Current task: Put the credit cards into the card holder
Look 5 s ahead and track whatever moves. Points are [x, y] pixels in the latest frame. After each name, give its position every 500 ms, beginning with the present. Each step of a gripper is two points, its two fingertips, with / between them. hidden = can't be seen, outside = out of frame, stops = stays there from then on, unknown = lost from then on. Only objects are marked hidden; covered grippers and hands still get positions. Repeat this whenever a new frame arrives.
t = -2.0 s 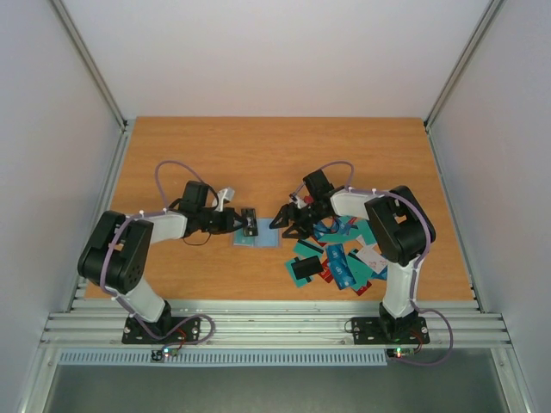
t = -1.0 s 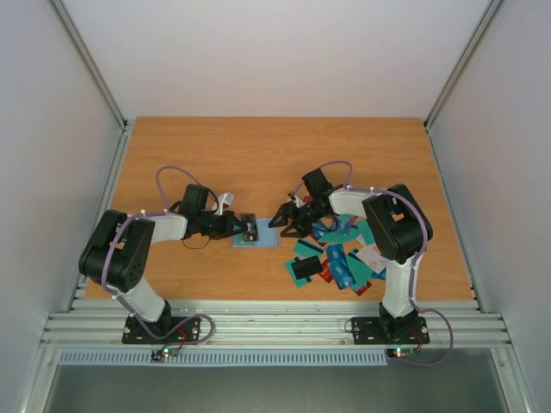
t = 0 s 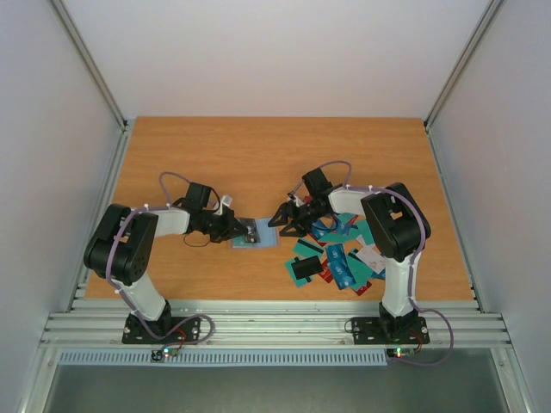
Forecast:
translucent card holder: [255, 233] [253, 234] [252, 234] [251, 235] [252, 236] [252, 238] [250, 239] [245, 240] [241, 242] stops
robot's left gripper: [247, 231]/[247, 231] [245, 231]/[245, 231] [241, 233]/[242, 233] [245, 232]/[245, 232] [247, 234]/[248, 234] [252, 235]/[252, 235] [253, 239]/[257, 236] [241, 240]/[257, 231] [232, 241]/[255, 233] [235, 246]/[251, 242] [237, 249]/[250, 246]
robot's right gripper: [269, 226]/[280, 234] [268, 225]/[278, 234] [266, 224]/[276, 233] [266, 224]/[276, 233] [266, 224]/[276, 233] [266, 223]/[275, 232] [266, 222]/[275, 231] [266, 222]/[275, 231] [263, 225]/[272, 231] [263, 237]/[272, 239] [262, 241]/[269, 242]

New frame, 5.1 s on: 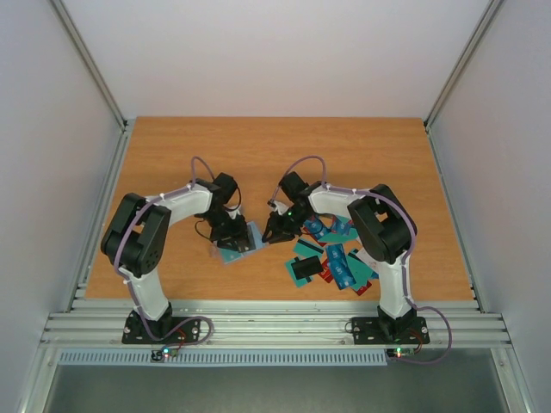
translucent card holder: [239, 242] [239, 242] [239, 242] [239, 241] [240, 241] [242, 241] [243, 241] [243, 241] [244, 240] [247, 239] [253, 236]
black credit card: [245, 238] [247, 237] [248, 237] [249, 237] [250, 237] [251, 237] [251, 237] [252, 237] [253, 237] [254, 236] [258, 234]
robot's left gripper: [238, 249]/[250, 246] [240, 250]/[251, 247] [241, 250]/[252, 246] [243, 249]/[254, 245] [242, 246]/[255, 242] [233, 238]/[246, 237] [236, 238]/[238, 238] [240, 242]/[240, 242] [242, 243]/[242, 243] [245, 241]/[245, 241] [253, 236]/[253, 236]
robot's right gripper: [263, 241]/[269, 242] [263, 243]/[268, 243] [263, 243]/[268, 244] [263, 243]/[268, 244] [264, 243]/[271, 244] [268, 236]/[283, 236] [253, 225]/[264, 228] [252, 230]/[262, 233] [252, 232]/[262, 235] [255, 234]/[264, 236] [260, 231]/[268, 232]

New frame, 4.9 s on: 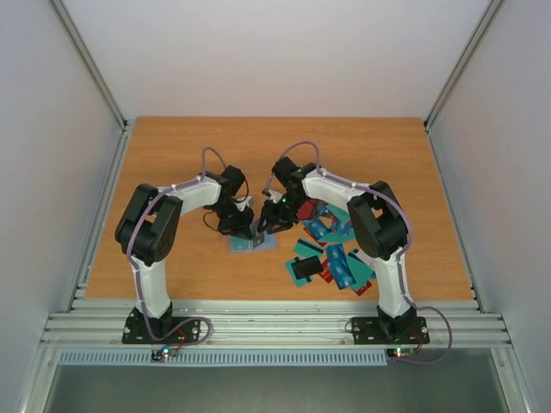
black credit card: [257, 235] [258, 232] [254, 233] [246, 234] [244, 234] [244, 234] [244, 234] hidden hidden [244, 234] [244, 234]
robot's left gripper: [251, 238]/[251, 238] [255, 232]/[255, 232] [240, 216]/[241, 216] [229, 218]/[230, 218] [230, 220]/[231, 219] [239, 221]/[243, 220] [273, 235]/[279, 235] [308, 262]/[320, 262] [326, 264]/[338, 262] stops
robot's right gripper: [259, 231]/[267, 233] [261, 231]/[269, 232] [255, 223]/[263, 224] [246, 226]/[254, 227] [259, 232]/[268, 232] [300, 229]/[309, 230] [326, 248]/[338, 253] [348, 263]/[359, 269] [356, 276]/[363, 281] [354, 278]/[360, 282] [351, 279]/[356, 282]

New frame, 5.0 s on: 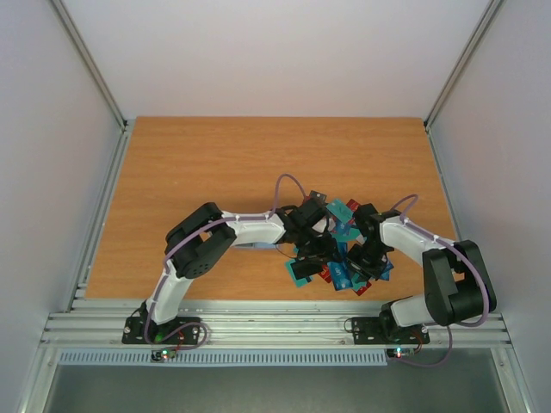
blue credit card: [340, 275] [337, 274] [333, 272] [328, 257] [321, 239] [277, 222] [251, 215] [247, 215] [249, 219] [249, 222] [251, 223]
robot's left gripper: [328, 263]/[341, 262] [331, 266]/[340, 265] [333, 267]/[340, 266] [333, 265]/[333, 265] [323, 238]/[323, 238] [277, 213]/[278, 213] [245, 215]/[245, 215] [245, 210]/[245, 209] [246, 215]/[246, 215] [246, 219]/[246, 219] [249, 220]/[249, 220]
robot's right gripper: [351, 279]/[356, 282] [348, 279]/[352, 283] [344, 281]/[348, 284] [340, 281]/[344, 284] [335, 259]/[345, 266] [320, 226]/[330, 233] [288, 217]/[297, 224] [272, 218]/[281, 224] [275, 224]/[283, 230] [277, 231]/[285, 236] [277, 232]/[284, 236]

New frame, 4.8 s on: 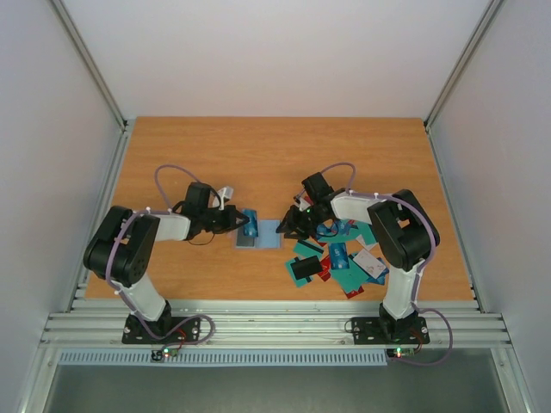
blue credit card: [251, 223] [253, 224] [253, 225] [251, 226] [251, 229] [251, 231] [250, 232] stops
robot's left gripper: [248, 220]/[248, 220] [251, 221]/[251, 221] [251, 222]/[251, 222] [249, 223]/[249, 223] [250, 226]/[250, 226] [249, 229]/[249, 229] [250, 229]/[250, 229] [251, 230]/[251, 230] [252, 232]/[254, 231] [245, 234]/[254, 230] [238, 238]/[253, 233]

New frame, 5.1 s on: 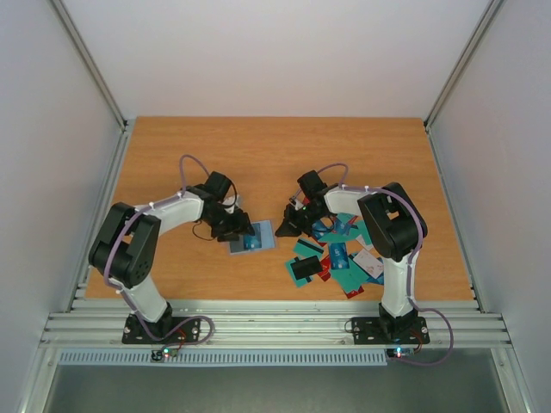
robot's left gripper: [239, 239]/[254, 234] [244, 239]/[259, 235] [247, 239]/[260, 235] [251, 238]/[265, 234] [251, 238]/[265, 235] [246, 233]/[255, 232] [249, 234]/[250, 234] [251, 239]/[251, 239] stops
robot's right gripper: [277, 235]/[277, 235] [277, 235]/[277, 235] [277, 235]/[277, 235] [277, 235]/[277, 235] [277, 235]/[277, 235] [284, 232]/[288, 235] [276, 227]/[284, 232] [267, 230]/[274, 234] [266, 232]/[272, 236] [263, 234]/[270, 237] [265, 226]/[274, 229]

